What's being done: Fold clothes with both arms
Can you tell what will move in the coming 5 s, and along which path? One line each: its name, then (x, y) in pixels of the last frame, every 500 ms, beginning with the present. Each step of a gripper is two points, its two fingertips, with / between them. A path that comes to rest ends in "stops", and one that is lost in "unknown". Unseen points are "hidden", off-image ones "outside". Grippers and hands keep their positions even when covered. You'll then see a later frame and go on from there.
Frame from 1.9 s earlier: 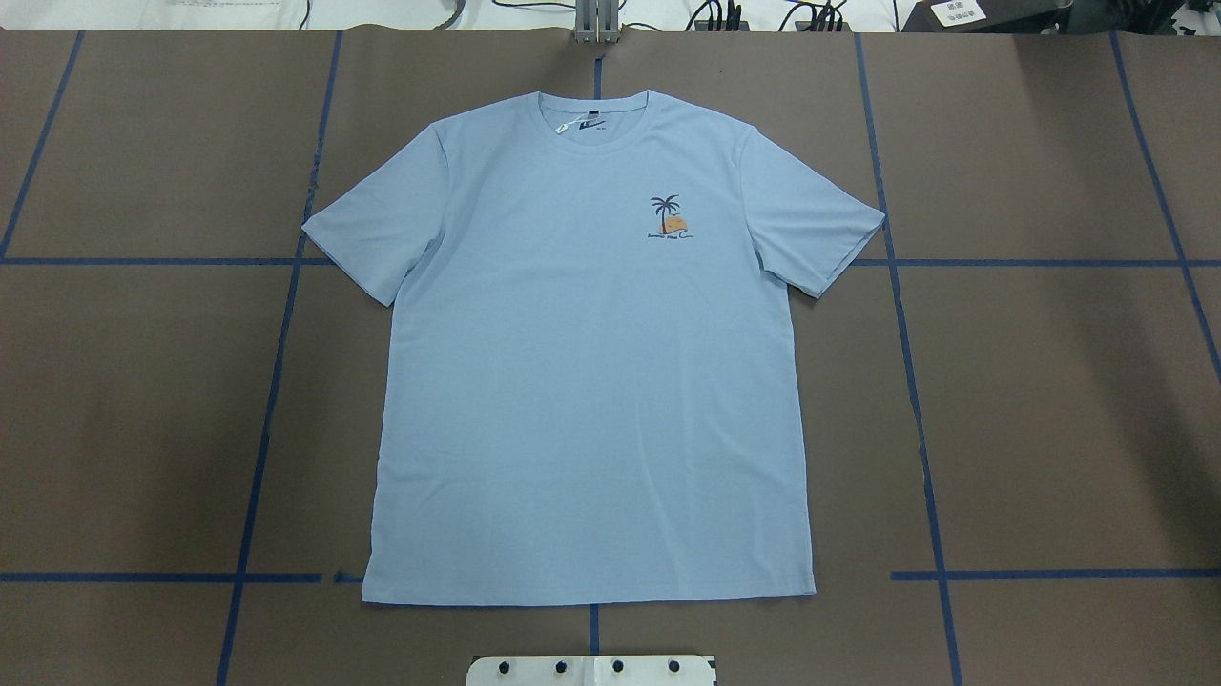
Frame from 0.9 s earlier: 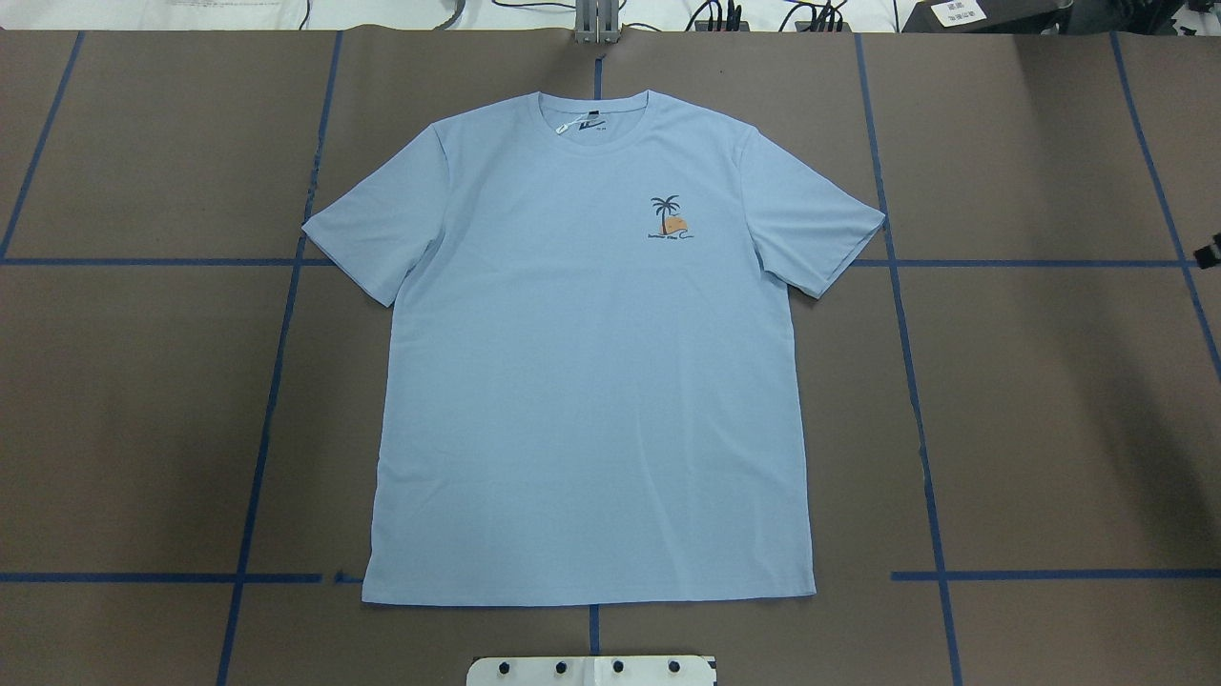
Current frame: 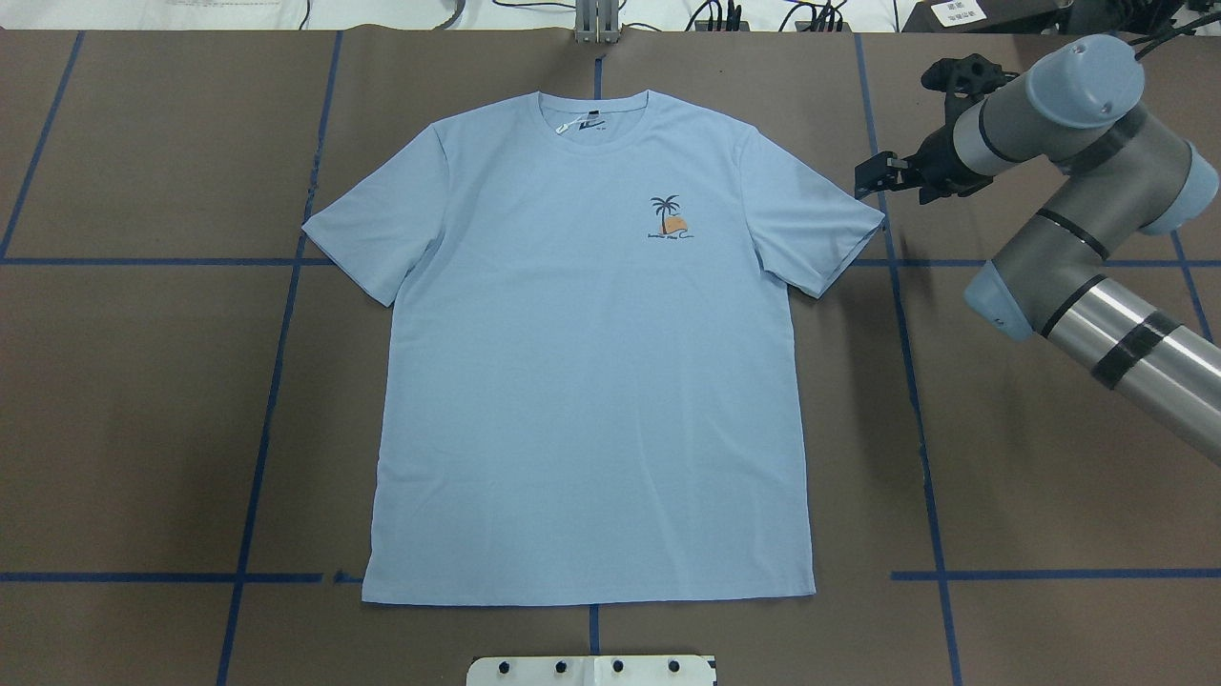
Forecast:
robot's left gripper: outside outside outside outside outside outside (13, 209)/(57, 219) (185, 210)/(233, 214) (263, 218)/(307, 214) (297, 229)/(334, 225) (303, 232)/(331, 229)
robot's right gripper: (858, 194)/(917, 198) (847, 205)/(896, 211) (858, 213)/(883, 216) (837, 210)/(837, 210) (718, 203)/(718, 203) (672, 178)/(673, 179) (636, 161)/(678, 182) (712, 218)/(773, 249) (765, 250)/(828, 281) stops

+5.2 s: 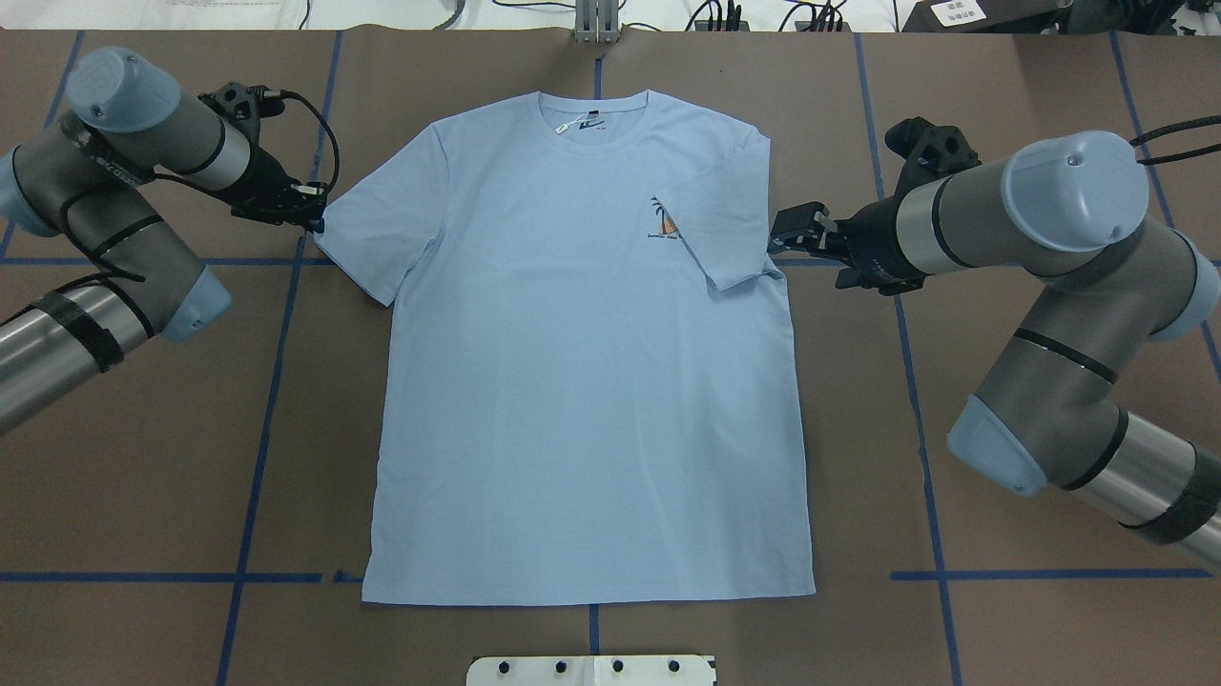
robot's left gripper: (317, 229)/(326, 228) (380, 215)/(381, 215) (474, 225)/(475, 225) (502, 220)/(504, 219) (493, 237)/(538, 216) (473, 267)/(527, 239) (457, 274)/(511, 246) (455, 268)/(508, 238) (453, 269)/(506, 238) (452, 269)/(505, 238) (466, 295)/(520, 262)
robot's right gripper: (771, 247)/(834, 278) (775, 247)/(837, 278) (778, 248)/(840, 278) (777, 249)/(839, 279) (764, 267)/(826, 299) (740, 428)/(805, 459) (773, 542)/(833, 574) (791, 564)/(831, 585) (789, 571)/(820, 588) (791, 576)/(816, 590) (805, 593)/(805, 593)

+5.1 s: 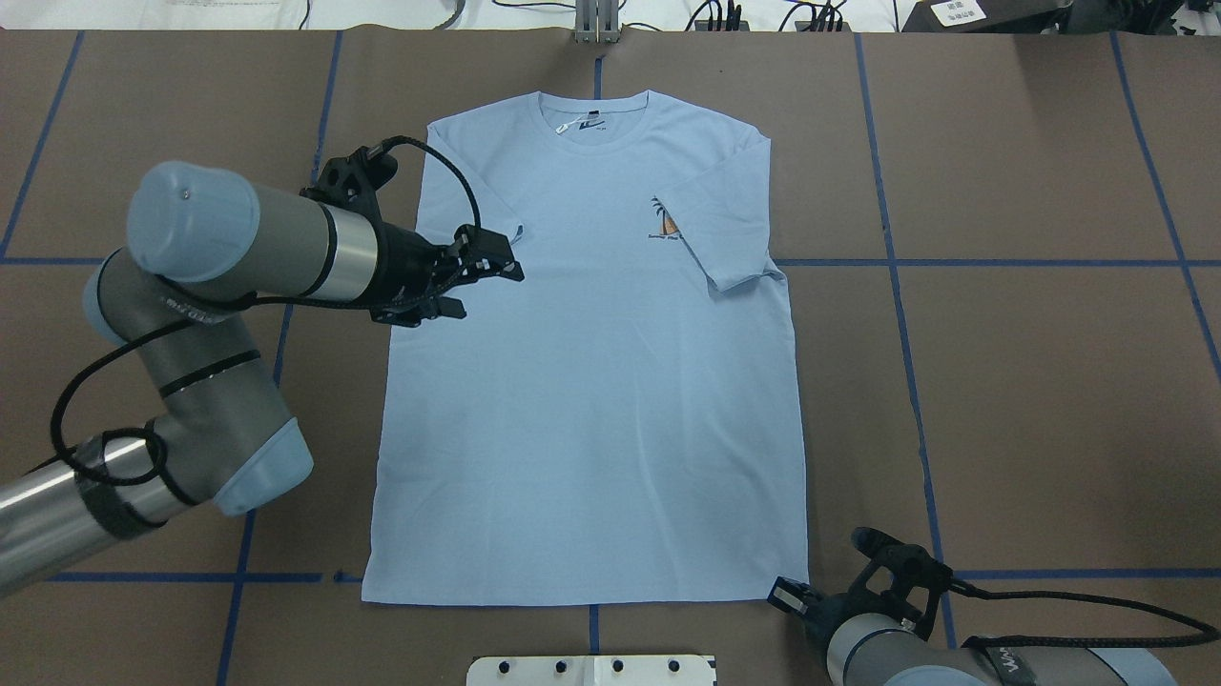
light blue T-shirt: (591, 358) (591, 358) (591, 358) (591, 358) (591, 358) (591, 358) (591, 358) (593, 356) (595, 341) (595, 280) (590, 245)
robot's left gripper: (464, 308)/(518, 274) (433, 440)/(492, 411) (359, 532)/(418, 505) (347, 579)/(399, 556) (349, 595)/(394, 576) (354, 597)/(391, 581) (376, 592)/(377, 592) (380, 599)/(381, 598) (376, 526)/(377, 525) (390, 340)/(391, 340) (371, 204)/(372, 203)
robot's right gripper: (804, 592)/(804, 592) (800, 574)/(800, 574) (802, 562)/(802, 562) (801, 562)/(801, 562) (802, 562)/(802, 562) (802, 563)/(802, 563) (801, 562)/(801, 562) (814, 556)/(814, 556) (821, 502)/(821, 502) (784, 323)/(784, 323) (788, 202)/(788, 202)

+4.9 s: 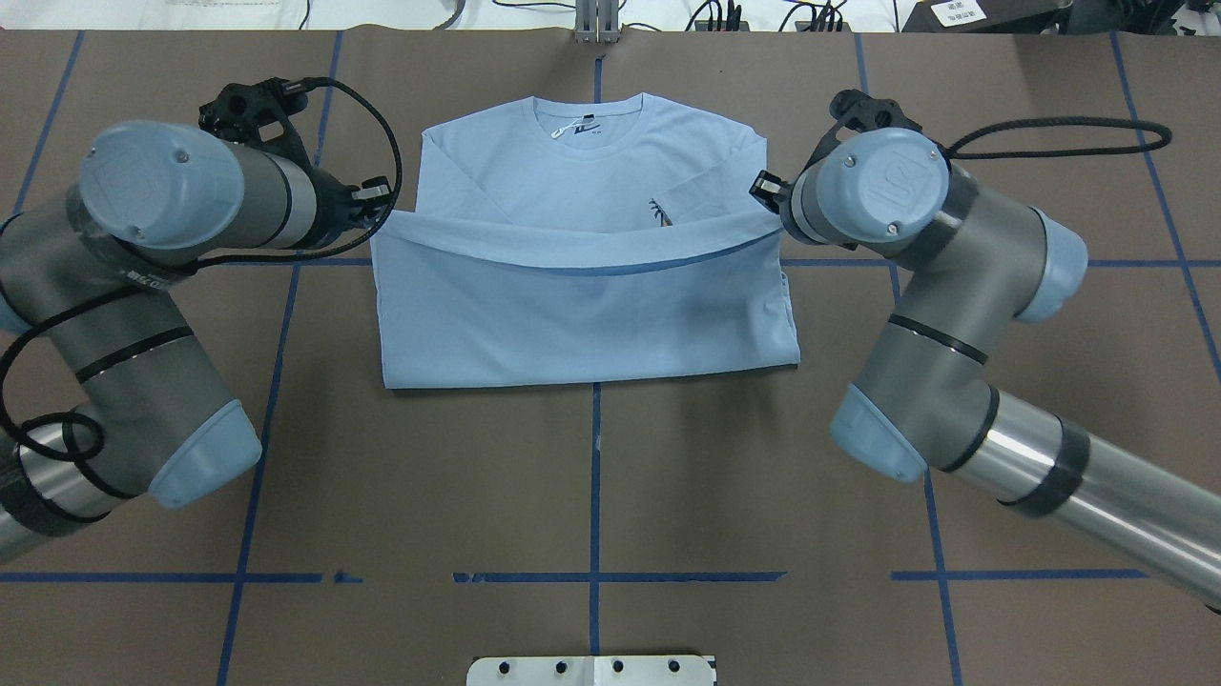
light blue T-shirt: (589, 248) (591, 231) (591, 223) (590, 220) (589, 219) (589, 219) (589, 219) (589, 219) (590, 220) (594, 228) (667, 323)
robot's left gripper: (371, 219)/(371, 219) (398, 148)/(398, 148) (402, 120)/(403, 120) (397, 117)/(399, 116) (380, 117)/(412, 108) (386, 110)/(418, 101) (376, 111)/(408, 101) (377, 117)/(409, 107) (376, 120)/(408, 109) (381, 121)/(413, 110) (428, 155)/(459, 143)
robot's right gripper: (789, 218)/(789, 218) (782, 152)/(782, 152) (769, 129)/(769, 129) (768, 129)/(768, 129) (763, 128)/(768, 131) (760, 227)/(795, 249) (746, 294)/(784, 320) (760, 302)/(796, 327) (778, 313)/(785, 317) (793, 319)/(794, 320) (836, 456)/(838, 457)

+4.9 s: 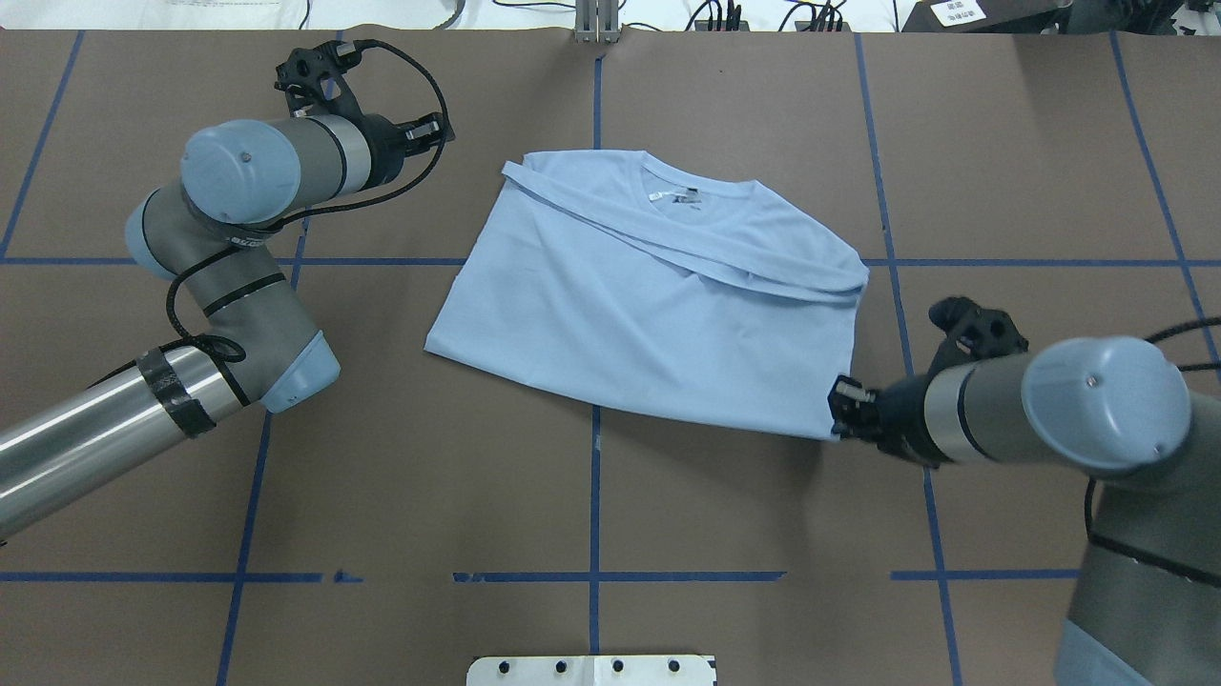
light blue T-shirt: (654, 295) (719, 442) (725, 473) (725, 473) (725, 473) (724, 471) (700, 451) (642, 405) (607, 363) (584, 335) (584, 335)
robot's left gripper: (417, 144)/(448, 133) (447, 199)/(480, 182) (485, 300)/(520, 275) (473, 405)/(511, 378) (478, 441)/(511, 417) (499, 429)/(501, 428) (477, 368)/(478, 368) (442, 267)/(442, 267) (465, 169)/(466, 169) (464, 156)/(492, 142) (436, 179)/(467, 162)
robot's right gripper: (833, 419)/(835, 420) (835, 656)/(836, 657) (811, 598)/(859, 628) (818, 402)/(880, 452) (819, 334)/(879, 383) (820, 331)/(880, 380) (822, 327)/(882, 377) (818, 323)/(878, 373) (763, 302)/(822, 352) (695, 331)/(757, 376) (643, 436)/(713, 450)

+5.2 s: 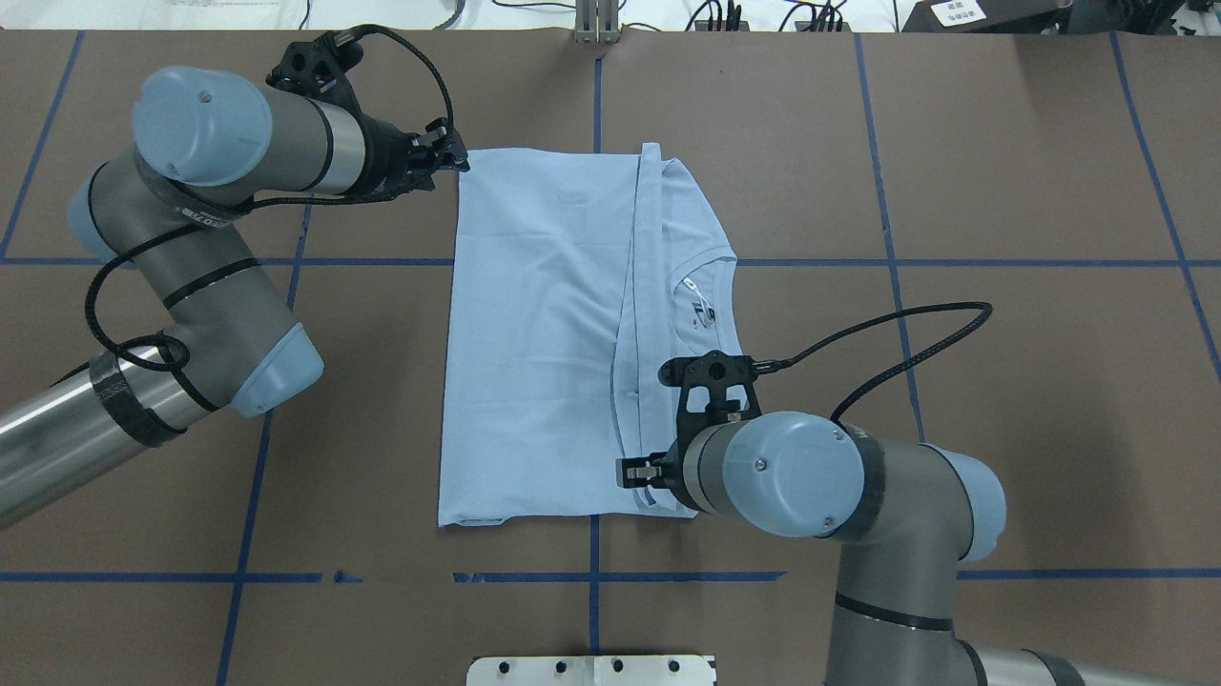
light blue T-shirt: (584, 335) (584, 335) (584, 335) (584, 335) (586, 338) (597, 348) (607, 360) stops
robot's right gripper: (636, 468)/(699, 464) (642, 494)/(682, 476) (643, 501)/(678, 481) (646, 507)/(673, 492) (666, 492)/(667, 491) (711, 496)/(712, 495) (741, 526)/(747, 525) (722, 535)/(769, 525) (693, 509)/(733, 502) (699, 482)/(736, 475) (719, 475)/(719, 475)

